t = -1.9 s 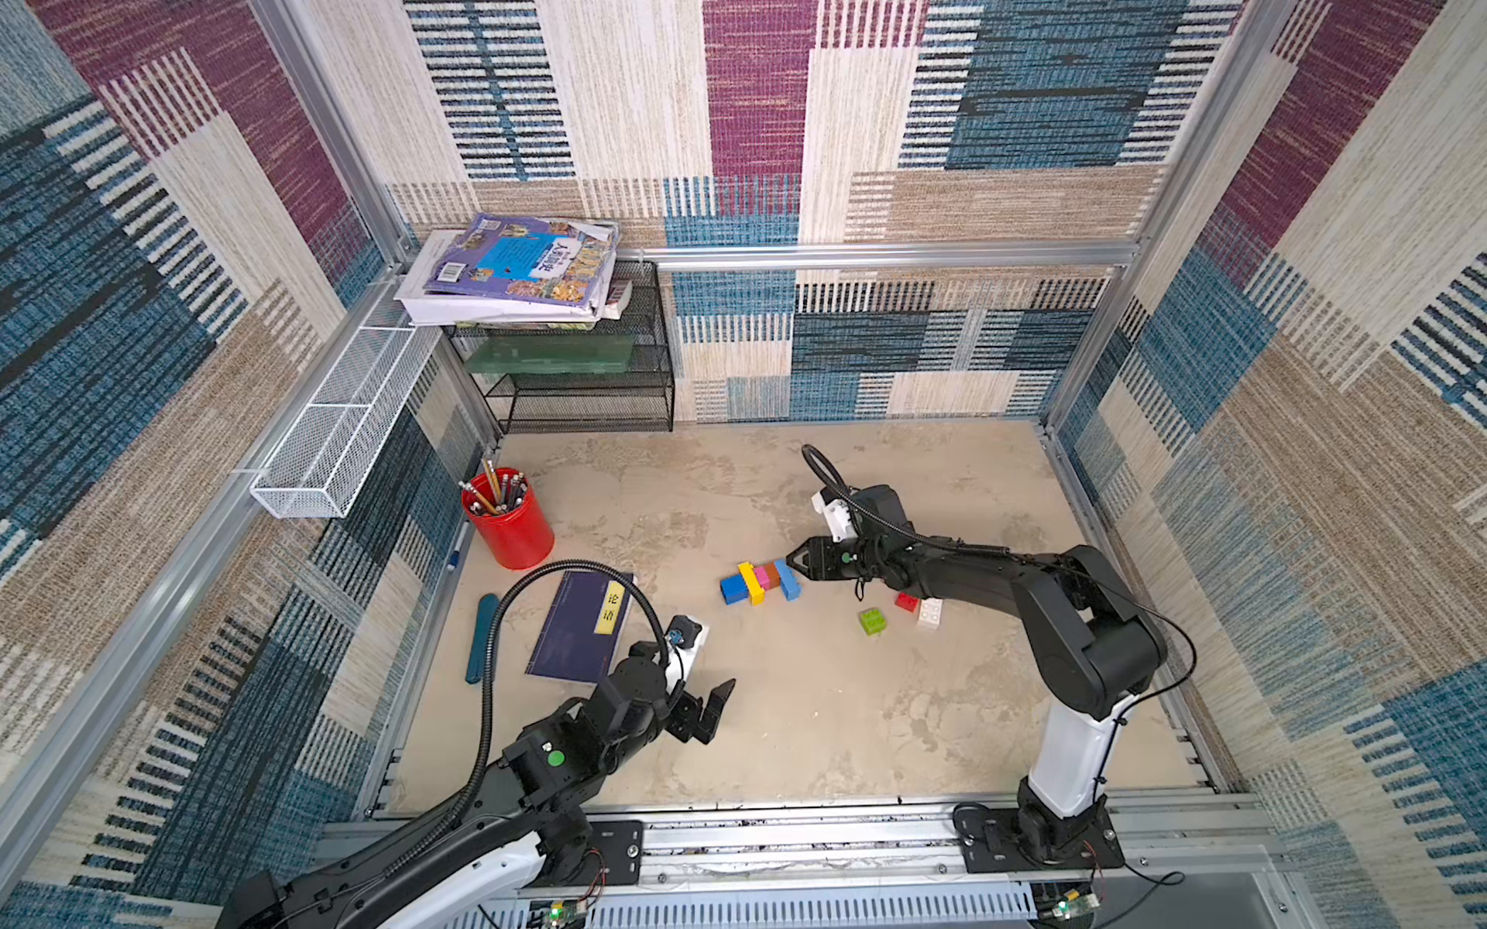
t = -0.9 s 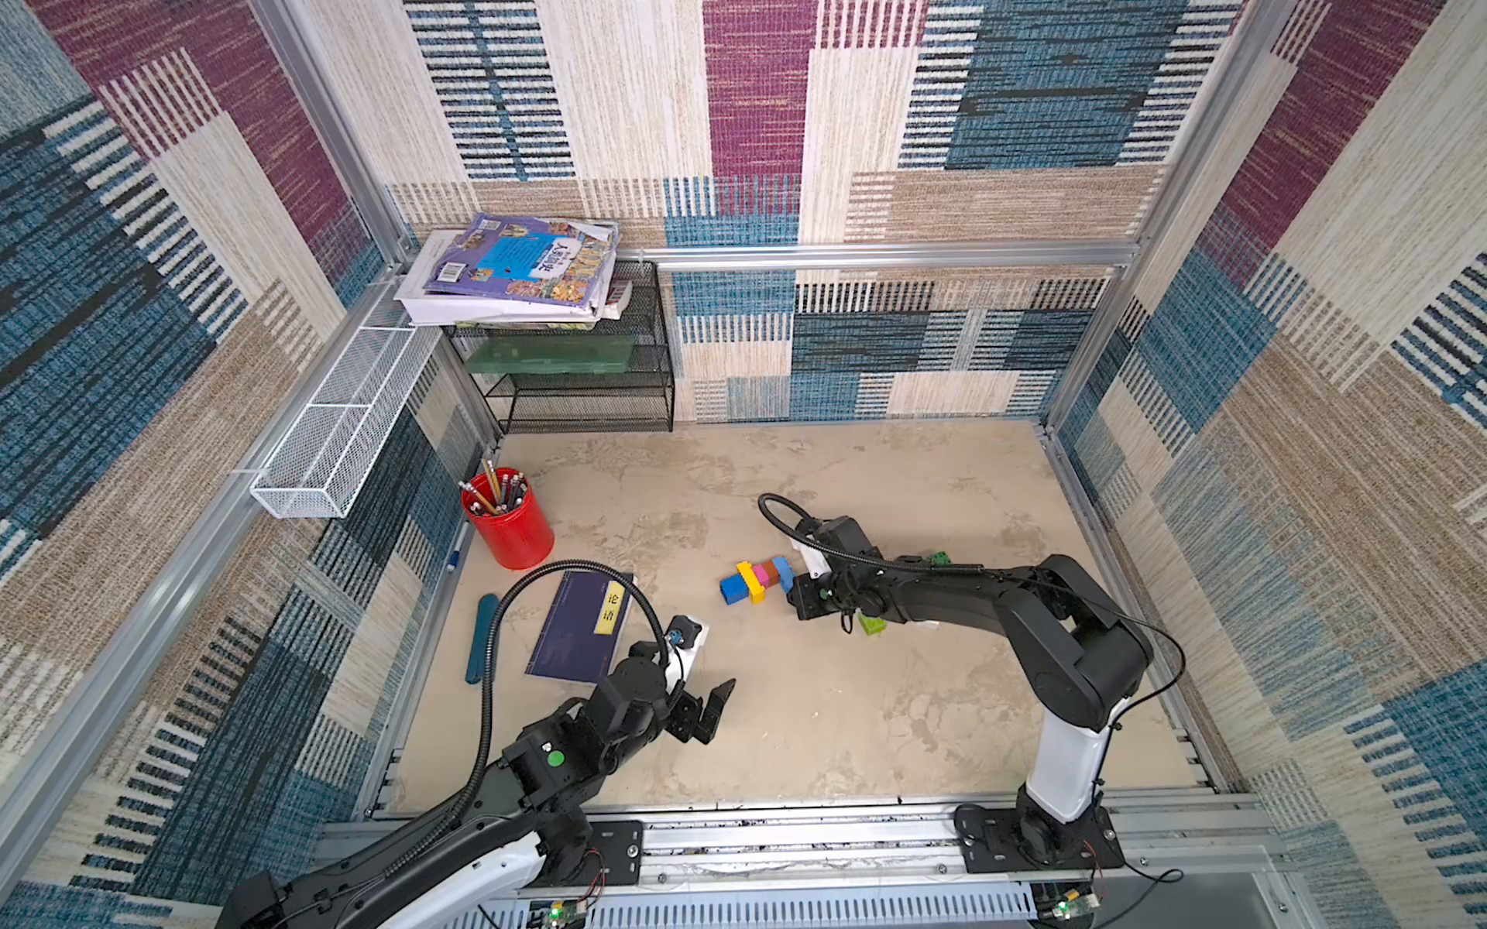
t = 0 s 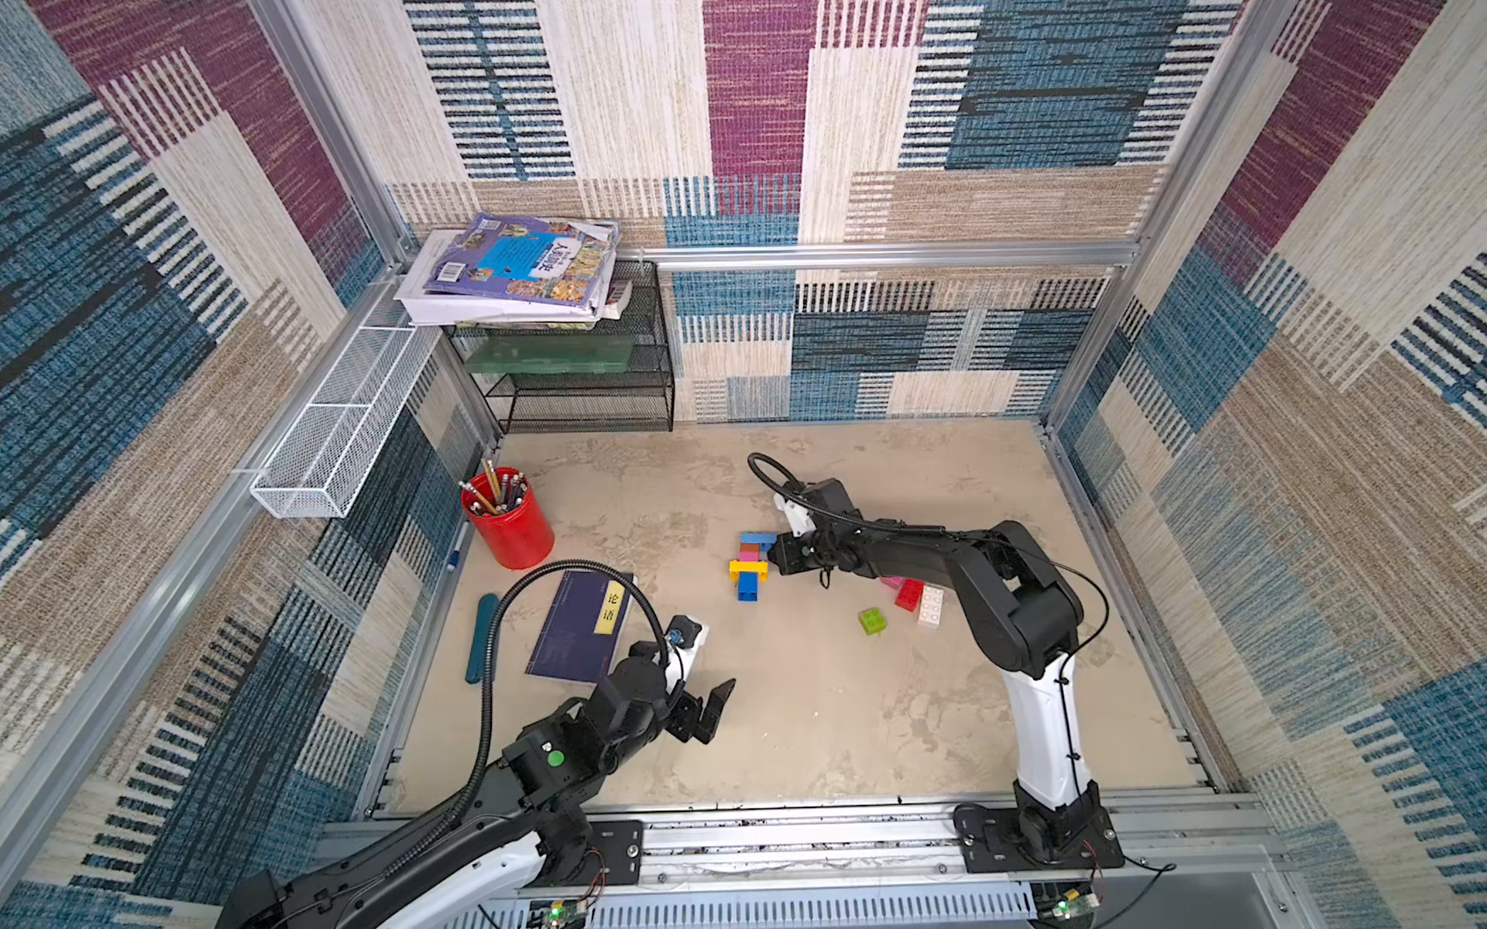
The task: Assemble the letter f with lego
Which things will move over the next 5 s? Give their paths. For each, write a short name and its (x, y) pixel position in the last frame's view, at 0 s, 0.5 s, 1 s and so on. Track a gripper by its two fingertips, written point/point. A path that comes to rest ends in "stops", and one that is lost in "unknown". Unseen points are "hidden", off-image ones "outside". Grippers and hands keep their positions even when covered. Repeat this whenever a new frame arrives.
robot's left gripper: (678, 648)/(733, 683) (679, 648)/(733, 683) (688, 640)/(742, 675) (723, 640)/(774, 678) (740, 641)/(788, 679) (735, 647)/(784, 684) (727, 650)/(777, 686) (708, 643)/(760, 679) (691, 650)/(743, 687) stops
robot's right gripper: (769, 557)/(774, 557) (787, 555)/(794, 553) (849, 570)/(867, 568) (917, 556)/(946, 559) (930, 560)/(964, 564) (928, 562)/(958, 565) (930, 561)/(951, 562) (923, 546)/(942, 546) (843, 567)/(861, 560) (794, 628)/(808, 615) (792, 645)/(805, 631)

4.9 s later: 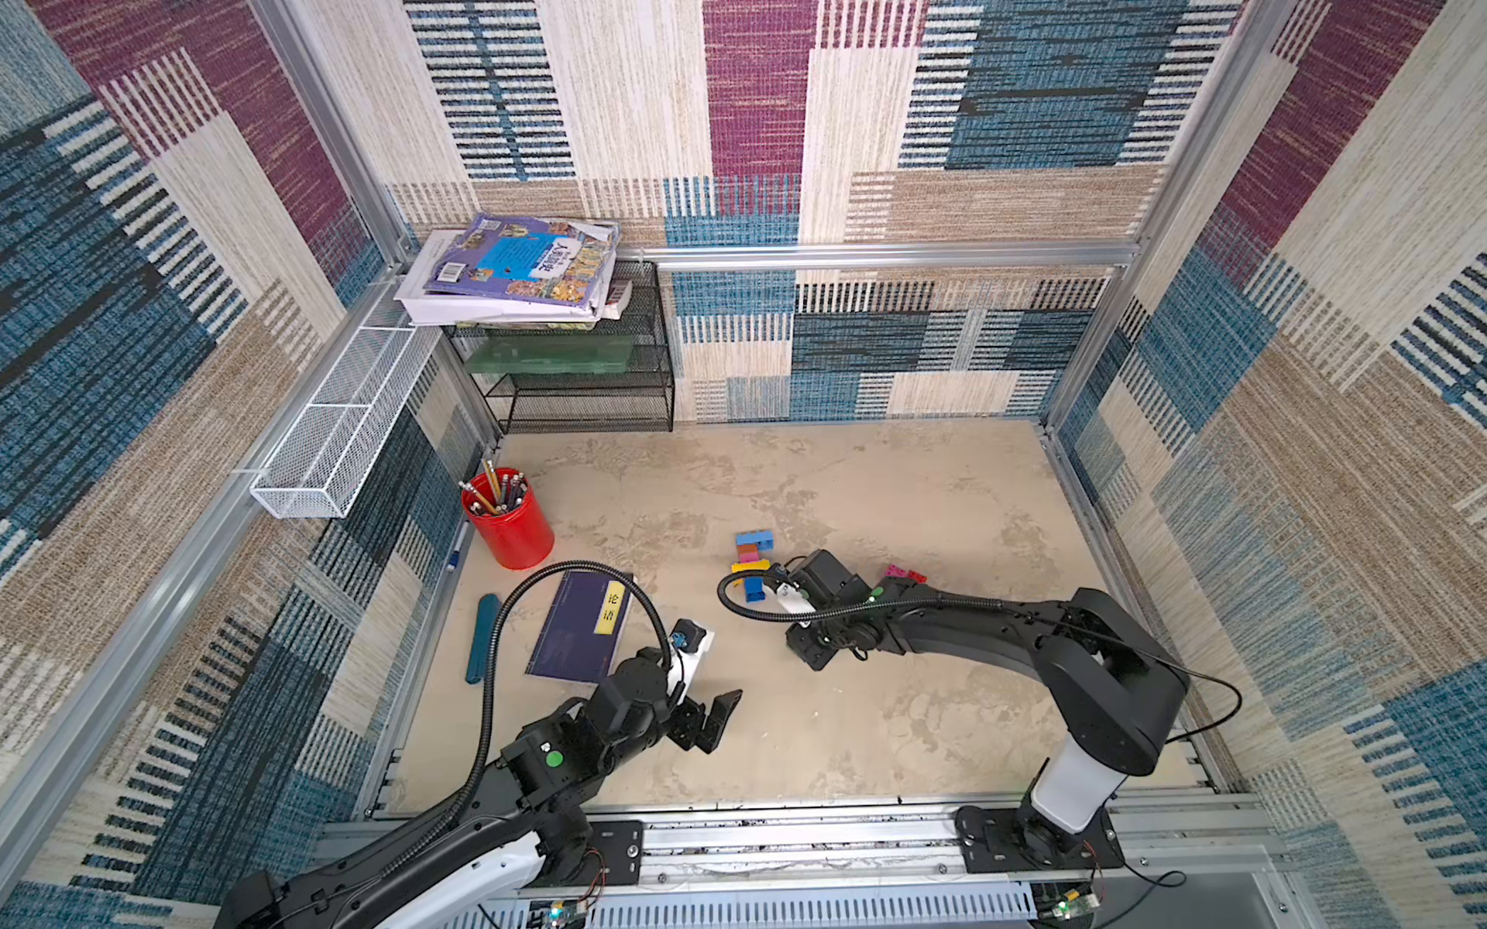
robot's right gripper: (791, 645)/(805, 631) (788, 637)/(806, 619) (812, 596)/(837, 579) (877, 581)/(910, 574) (891, 584)/(925, 580) (893, 586)/(927, 583) (887, 584)/(913, 580) (889, 587)/(915, 583) (892, 588)/(913, 585) (896, 579)/(916, 576) (855, 567)/(873, 562)

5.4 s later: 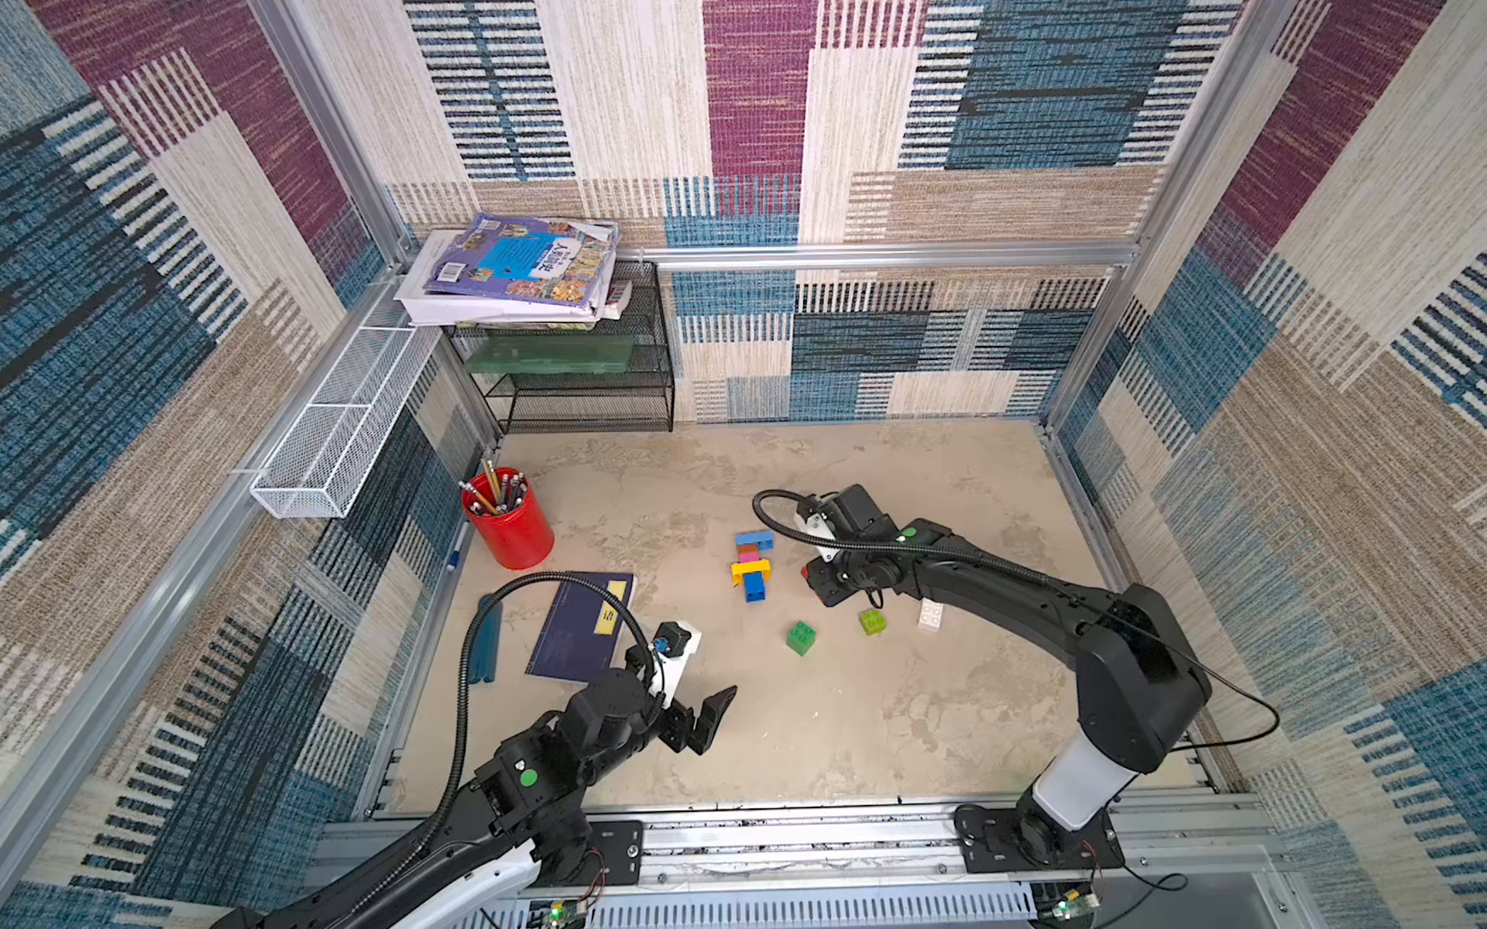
long red lego brick: (820, 578) (807, 600) (797, 619) (797, 622) hidden (799, 627) (806, 620) (805, 625) (804, 629) hidden (790, 625)
robot's right gripper: (811, 581)/(828, 572) (789, 614)/(804, 601) (787, 624)/(801, 609) (791, 630)/(804, 616) (793, 635)/(806, 620) (790, 634)/(804, 620) (797, 623)/(812, 610) (800, 639)/(814, 625) (797, 640)/(811, 626) (791, 638)/(805, 624) (781, 636)/(795, 622)

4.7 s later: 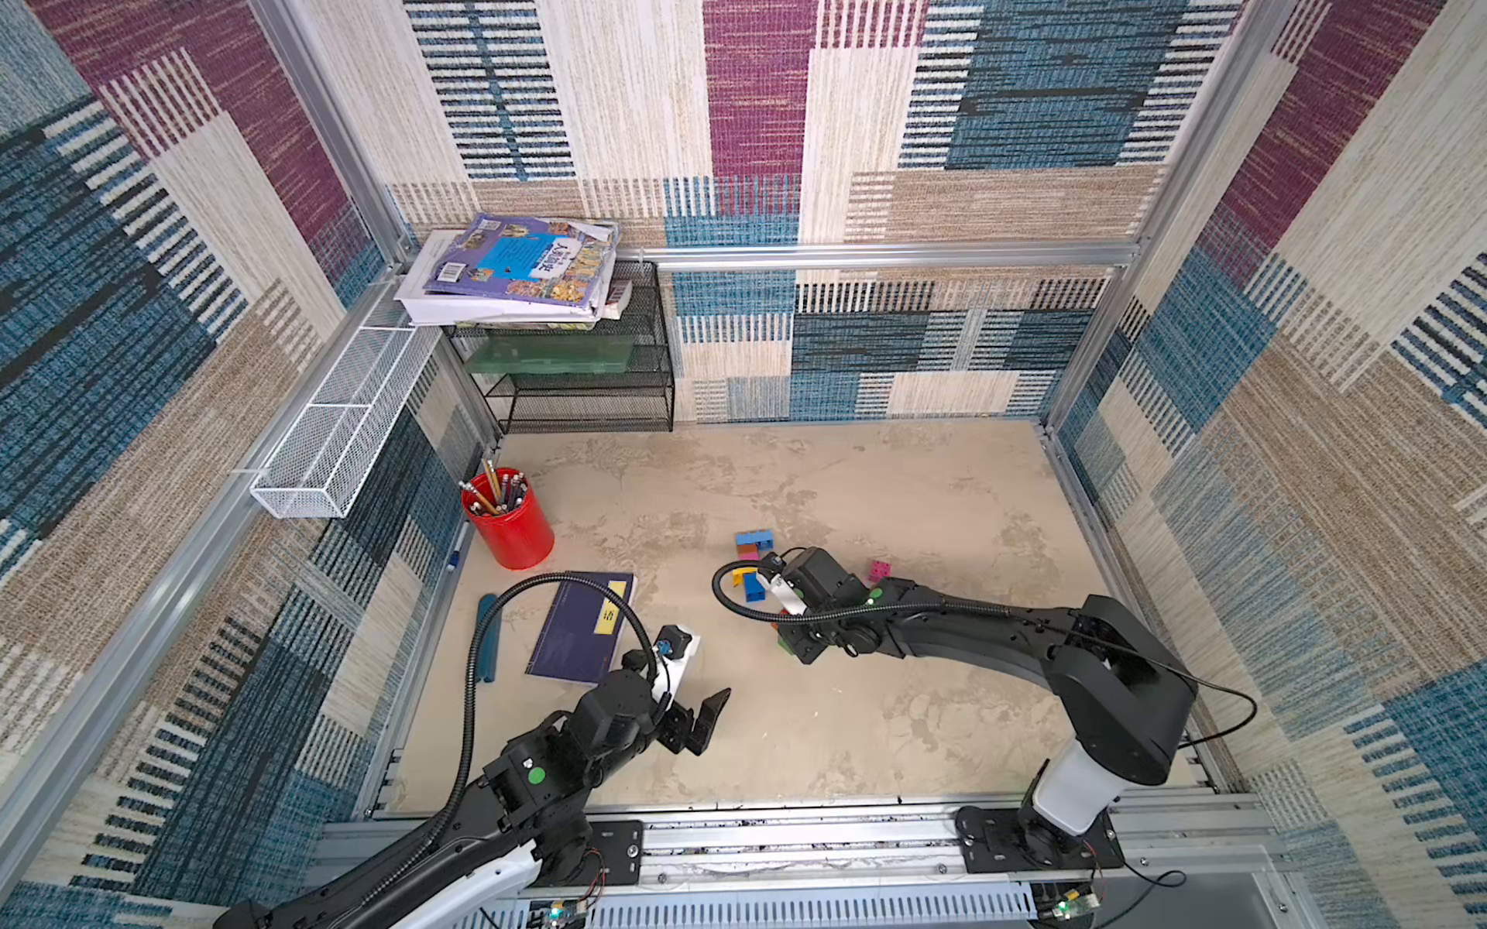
dark green lego brick: (792, 641) (788, 636) (820, 625) (803, 634) (788, 639) stops
long red lego brick: hidden (790, 625) (820, 611) (803, 621) (788, 627) stops
robot's right gripper: (783, 638)/(798, 624) (781, 628)/(796, 615) (811, 613)/(825, 600) (798, 623)/(809, 608) (778, 635)/(787, 618) (778, 631)/(792, 607) (797, 598)/(818, 577) (851, 573)/(881, 563) (859, 574)/(891, 570) stops

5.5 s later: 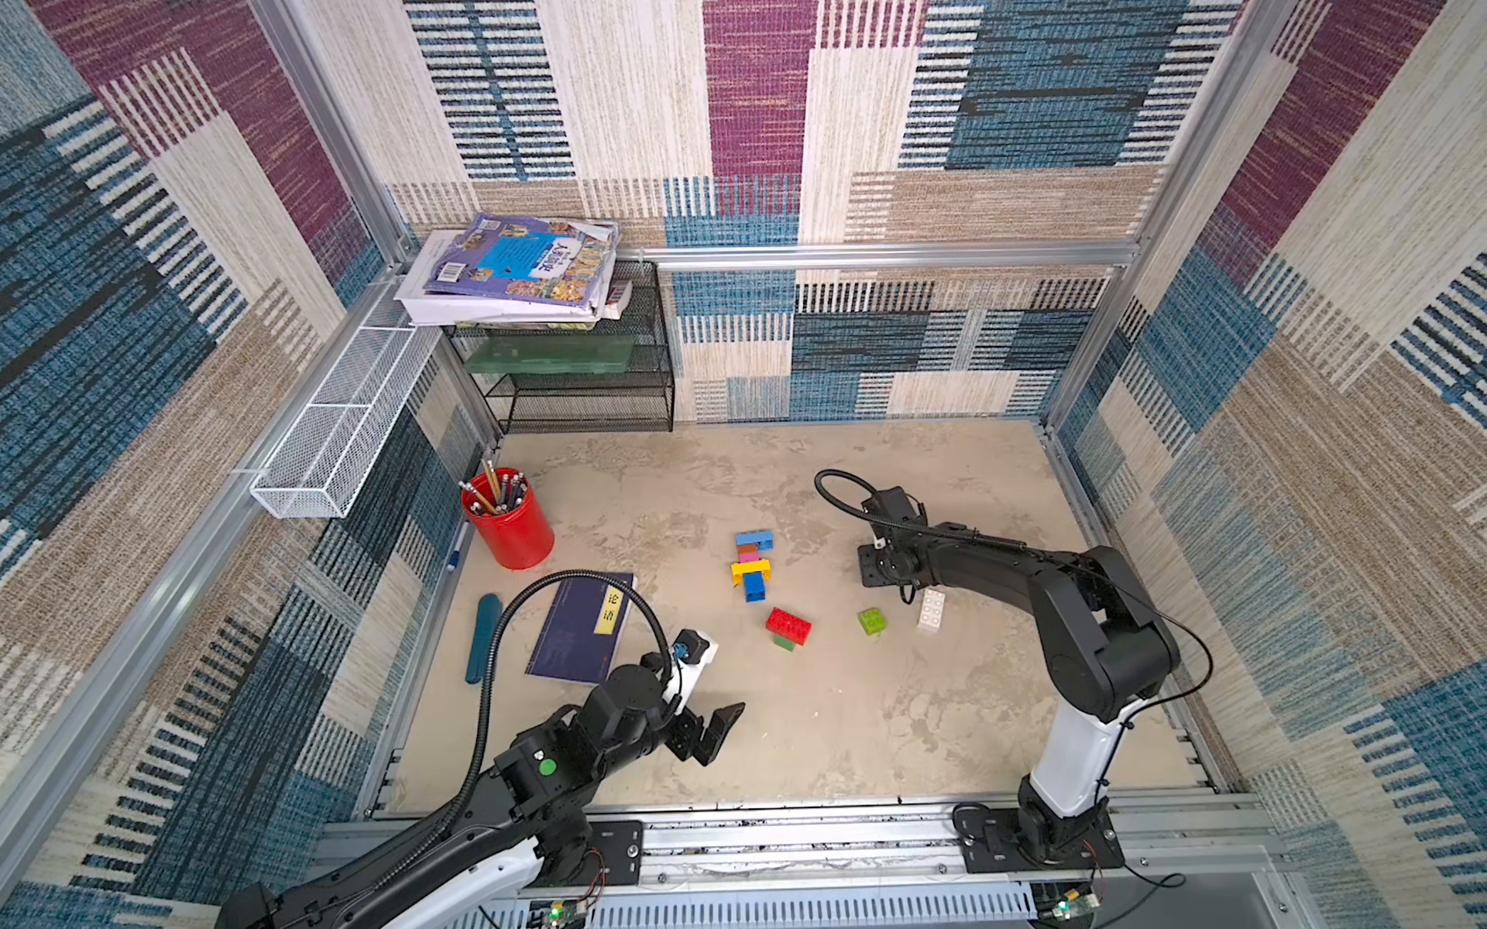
robot's left gripper: (694, 664)/(742, 707) (694, 664)/(742, 707) (685, 653)/(736, 695) (665, 646)/(721, 682) stops
robot's right gripper: (869, 568)/(892, 565) (870, 568)/(888, 566) (849, 552)/(868, 547) (805, 571)/(821, 560) (778, 610)/(791, 594) (776, 617)/(787, 600) (778, 620)/(789, 604) (781, 622)/(791, 605) (779, 625)/(790, 609) (777, 631)/(788, 614) (796, 621)/(808, 606)

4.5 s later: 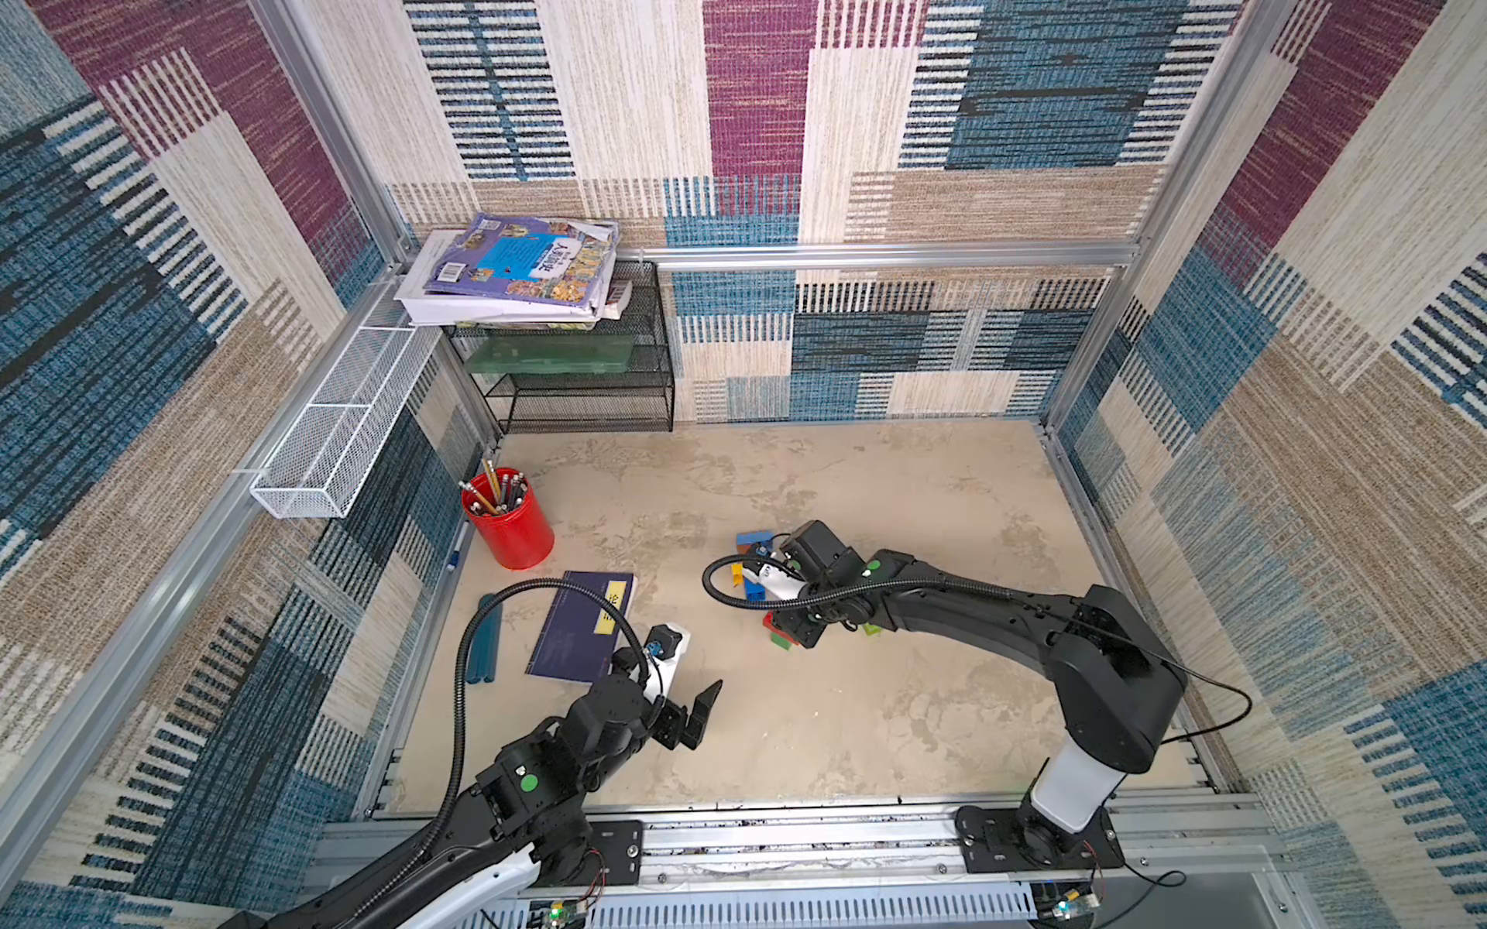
robot's left gripper: (664, 649)/(720, 684) (664, 649)/(720, 684) (664, 649)/(720, 684) (664, 649)/(720, 684) (664, 649)/(720, 684) (665, 649)/(720, 684) (689, 654)/(739, 695) stops
robot's right gripper: (777, 631)/(788, 614) (796, 621)/(808, 606) (802, 616)/(815, 601) (796, 609)/(808, 594) (788, 607)/(799, 592) (785, 599)/(801, 578) (829, 590)/(856, 573) (866, 607)/(896, 599) (863, 615)/(889, 608) (857, 622)/(881, 615) (859, 622)/(877, 616)

